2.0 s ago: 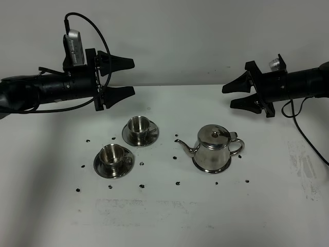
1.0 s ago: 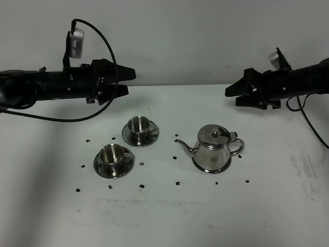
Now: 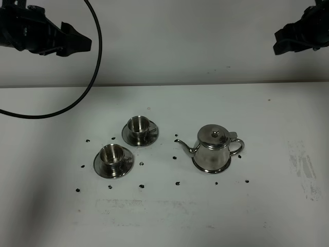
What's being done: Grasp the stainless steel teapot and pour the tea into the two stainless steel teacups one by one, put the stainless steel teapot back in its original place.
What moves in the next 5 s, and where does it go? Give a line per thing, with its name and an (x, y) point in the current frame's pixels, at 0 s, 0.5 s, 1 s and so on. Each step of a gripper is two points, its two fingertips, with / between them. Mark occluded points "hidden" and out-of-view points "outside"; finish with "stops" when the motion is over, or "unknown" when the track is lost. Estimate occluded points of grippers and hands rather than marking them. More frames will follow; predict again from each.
left gripper: (91, 44)/(89, 47) (43, 47)/(41, 50) outside outside outside outside outside outside outside outside outside
right gripper: (276, 46)/(275, 51) (293, 21)/(292, 25) (286, 46)/(284, 48) (251, 86)/(247, 88) (233, 112)/(228, 115) (223, 122)/(218, 125) (218, 129)/(211, 132) (218, 130)/(212, 134) (225, 120)/(219, 123) (232, 105)/(228, 109) (230, 106)/(224, 108)

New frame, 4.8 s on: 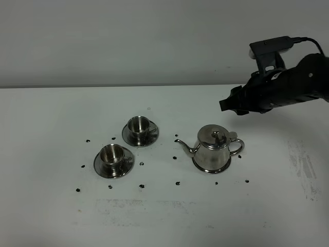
right gripper: (226, 103)/(221, 106) (233, 108)/(228, 111) (234, 119)/(229, 122) (235, 128)/(230, 131) (237, 134)/(232, 136) (239, 140)/(233, 141) (236, 147)/(231, 147) (243, 147)/(236, 145) (231, 132)/(219, 134) (221, 135)/(205, 137) (232, 143)/(214, 145)

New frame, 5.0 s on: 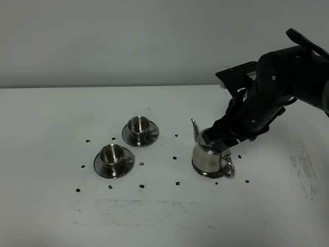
stainless steel teapot: (212, 150) (212, 150) (212, 150) (212, 150) (211, 150) (211, 150) (212, 149) (212, 149) (212, 143) (202, 127) (187, 113)
right gripper: (233, 143)/(215, 146) (233, 146)/(215, 149) (235, 148)/(218, 152) (234, 149)/(217, 153) (233, 155)/(219, 159) (232, 158)/(221, 162) (232, 159)/(224, 162) (231, 160)/(226, 163) (231, 153)/(227, 156) (222, 137)/(218, 140) (208, 122)/(204, 124)

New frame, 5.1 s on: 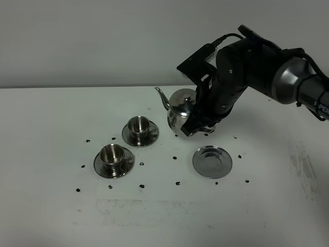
stainless steel teapot: (186, 112) (181, 117) (178, 119) (176, 116) (174, 112) (173, 107) (172, 107) stops
right gripper: (207, 121)/(203, 123) (203, 121)/(200, 124) (199, 119)/(196, 122) (197, 115)/(194, 118) (195, 110)/(193, 113) (193, 104)/(191, 107) (192, 103)/(191, 106) (192, 101)/(191, 104) (191, 98)/(190, 101) (191, 96)/(190, 99) (190, 95)/(189, 98)

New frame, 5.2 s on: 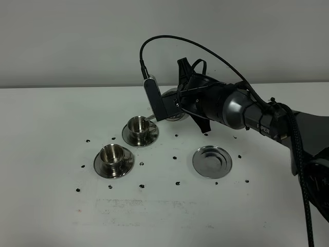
right gripper: (190, 95)/(189, 98) (189, 93)/(188, 96) (188, 93)/(188, 96) (187, 92)/(187, 95) (187, 91)/(187, 94) (187, 91)/(186, 94) stops

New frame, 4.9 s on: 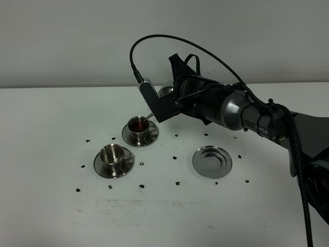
stainless steel teapot: (169, 101) (169, 101) (168, 94) (181, 103) (188, 118) (180, 129) (165, 136) (154, 141) (153, 138) (153, 136) (151, 132)
right gripper: (185, 89)/(185, 92) (185, 91)/(185, 94) (189, 89)/(187, 92) (203, 105)/(200, 108) (210, 122)/(206, 125) (202, 132)/(198, 135) (187, 137)/(184, 140) (176, 139)/(173, 142) (175, 136)/(172, 139) (174, 132)/(172, 135) (171, 127)/(170, 130)

